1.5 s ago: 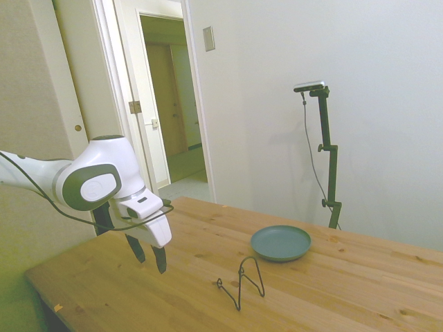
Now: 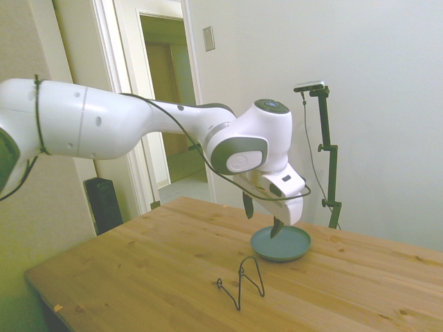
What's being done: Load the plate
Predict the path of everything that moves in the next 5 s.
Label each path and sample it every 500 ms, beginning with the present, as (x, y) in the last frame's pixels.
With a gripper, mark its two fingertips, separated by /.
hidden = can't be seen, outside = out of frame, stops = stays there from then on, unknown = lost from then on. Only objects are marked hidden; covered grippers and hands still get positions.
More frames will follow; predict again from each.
teal plate: (281, 243) (281, 243) (281, 243) (281, 243) (280, 243) (277, 241) (275, 243) (270, 247) (277, 234) (276, 216) (265, 209)
gripper: (272, 235)/(251, 217) (280, 251)/(262, 231) (288, 262)/(270, 241) (295, 263)/(277, 243) (292, 261)/(275, 242) (289, 260)/(279, 249) (287, 259)/(285, 256) (289, 261)/(289, 261) (299, 241)/(299, 241) (296, 208)/(296, 208) (275, 195)/(275, 195)

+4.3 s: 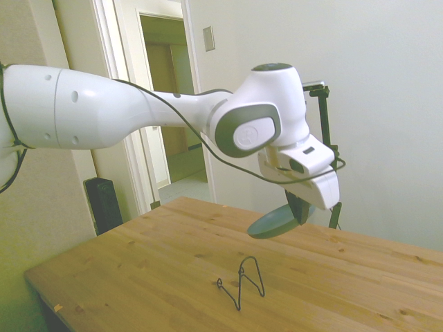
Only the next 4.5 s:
teal plate: (280, 220) (271, 210) (255, 212) (243, 219) (235, 230) (232, 239) (232, 243) (233, 248) (234, 253) (235, 255)
gripper: (301, 221)/(301, 221) (286, 197)/(286, 197) (262, 197)/(262, 197) (245, 196)/(245, 196) (235, 210)/(235, 210) (228, 214)/(228, 214) (229, 214)/(229, 214) (229, 219)/(229, 219) (230, 225)/(230, 225) (232, 228)/(232, 228)

